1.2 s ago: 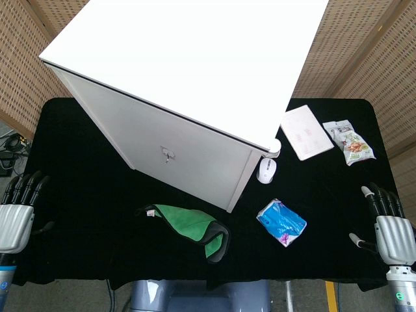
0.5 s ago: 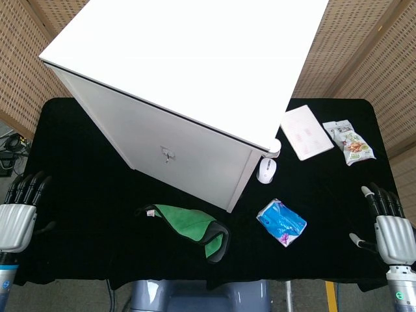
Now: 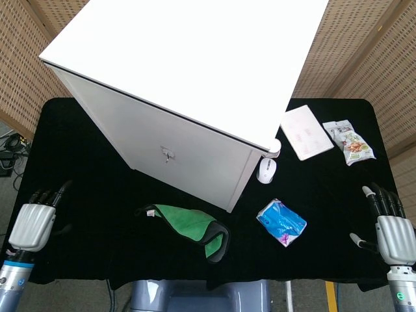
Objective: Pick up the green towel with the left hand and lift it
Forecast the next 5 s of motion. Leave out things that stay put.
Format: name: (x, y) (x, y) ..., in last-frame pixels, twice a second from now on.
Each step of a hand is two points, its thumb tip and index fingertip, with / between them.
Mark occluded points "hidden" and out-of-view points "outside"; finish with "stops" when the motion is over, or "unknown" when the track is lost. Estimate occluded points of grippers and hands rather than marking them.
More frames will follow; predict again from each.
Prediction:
green towel: (194, 227) (194, 227) (194, 227) (194, 227) (194, 227) (193, 228) (192, 229) (184, 229) (159, 230) (161, 223) (175, 220)
left hand: (70, 227)/(70, 181) (116, 229)/(126, 195) (161, 226)/(170, 202) (169, 220)/(181, 205) (167, 214)/(175, 207) (166, 212)/(170, 209) (164, 211)/(167, 208) (148, 200)/(153, 197) (129, 195)/(134, 193) (135, 197)/(140, 198) (148, 194)/(153, 195)
right hand: (352, 235)/(364, 188) (353, 234)/(367, 187) (355, 233)/(370, 186) (358, 233)/(374, 185) (358, 232)/(376, 185) stops

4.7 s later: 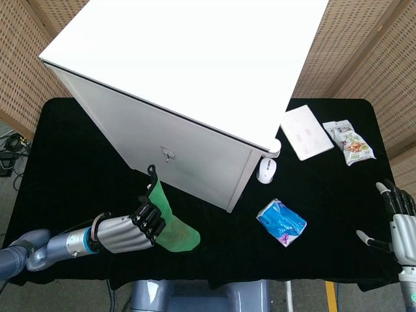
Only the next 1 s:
green towel: (168, 224) (180, 218) (186, 219)
left hand: (141, 198)/(146, 199) (152, 191)/(157, 192) (162, 192)/(167, 193)

